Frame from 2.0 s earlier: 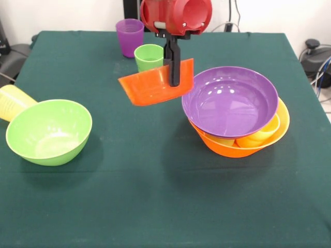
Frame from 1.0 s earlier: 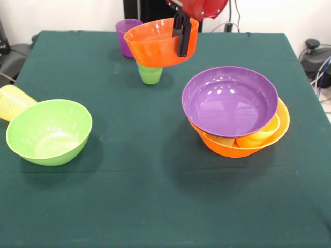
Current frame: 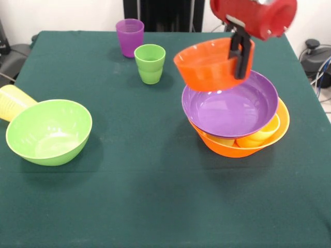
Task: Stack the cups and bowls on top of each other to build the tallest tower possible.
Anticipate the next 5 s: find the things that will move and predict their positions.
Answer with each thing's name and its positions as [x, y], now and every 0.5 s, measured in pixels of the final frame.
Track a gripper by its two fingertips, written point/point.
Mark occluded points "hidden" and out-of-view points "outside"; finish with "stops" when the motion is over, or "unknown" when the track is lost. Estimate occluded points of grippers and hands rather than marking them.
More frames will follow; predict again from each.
small orange bowl: [215, 64] [234, 91] [240, 101] [233, 99] [230, 98] [233, 97] [239, 97] [236, 97] [228, 99] [227, 103] [228, 109]
gripper: [237, 76]/[237, 76] [259, 106]/[259, 106] [261, 116]/[261, 116] [251, 114]/[251, 114] [247, 112]/[247, 112] [251, 112]/[251, 112] [257, 111]/[257, 111] [253, 111]/[253, 111] [244, 114]/[244, 114] [246, 119]/[240, 113] [250, 121]/[236, 107]

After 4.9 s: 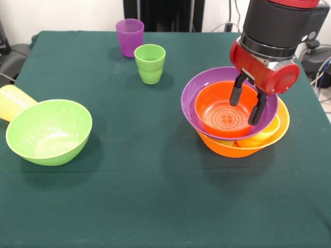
gripper: [250, 122]/[236, 107] [259, 118]/[244, 104] [280, 90]/[263, 76] [256, 23]/[240, 12] outside [94, 5]/outside [83, 51]/[78, 39] [89, 101]/[84, 88] [97, 126]/[90, 113] [112, 116]/[96, 106] [119, 79]/[92, 73]

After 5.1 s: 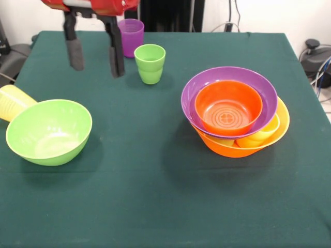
gripper: [115, 75]/[86, 69] [68, 83]/[37, 80] [48, 106]/[19, 103] [79, 116]/[52, 113] [101, 115]/[75, 113] [101, 123]/[74, 121] [103, 130]/[76, 128] [106, 135]/[81, 133] [111, 140]/[87, 138] [108, 140]/[84, 138] [103, 139]/[79, 137]

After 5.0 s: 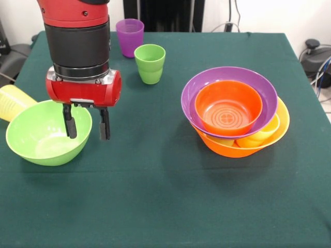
green bowl: [49, 132] [49, 132] [49, 132] [49, 132] [49, 132] [49, 132] [41, 132] [31, 131] [35, 123] [43, 102] [53, 73]
pale yellow cup: [16, 105] [16, 105] [16, 105] [16, 105] [16, 105] [16, 105] [17, 102] [20, 97] [20, 98] [16, 105] [16, 111]
gripper: [103, 139]/[79, 137] [98, 138]/[74, 135] [102, 140]/[79, 138] [106, 141]/[85, 139] [102, 138]/[82, 136] [96, 135]/[77, 132] [82, 135]/[78, 134] [66, 134]/[66, 134] [71, 127]/[71, 127] [80, 106]/[80, 106] [91, 77]/[91, 77]

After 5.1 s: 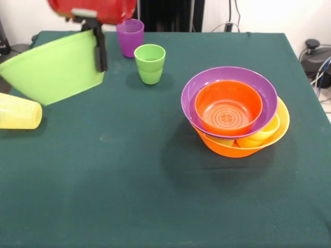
green bowl: [55, 67] [92, 40] [134, 36] [167, 41] [191, 79] [201, 90] [204, 35] [222, 7] [250, 11] [260, 20] [255, 29]
pale yellow cup: [16, 112] [17, 110] [18, 107] stops
gripper: [96, 72]/[96, 72] [141, 45]/[141, 45] [185, 33]/[185, 33] [217, 48]/[217, 48] [233, 88]/[233, 88] [239, 102]/[239, 102] [241, 54]/[241, 54] [265, 8]/[265, 8] [300, 15]/[300, 15] [315, 28]/[315, 28] [290, 40]/[290, 40]

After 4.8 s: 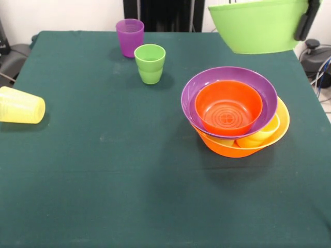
green bowl: [261, 25] [246, 34] [237, 41] [222, 52] [218, 56] [223, 53] [233, 48] [231, 53] [221, 57] [216, 61] [214, 65]
gripper: [300, 35]/[300, 35] [279, 48]/[279, 48] [267, 59]/[267, 59] [249, 73]/[249, 73] [240, 82]/[240, 82] [251, 75]/[251, 75] [265, 70]/[265, 70] [261, 76]/[261, 76] [250, 81]/[250, 81] [243, 85]/[243, 85] [241, 90]/[241, 90]

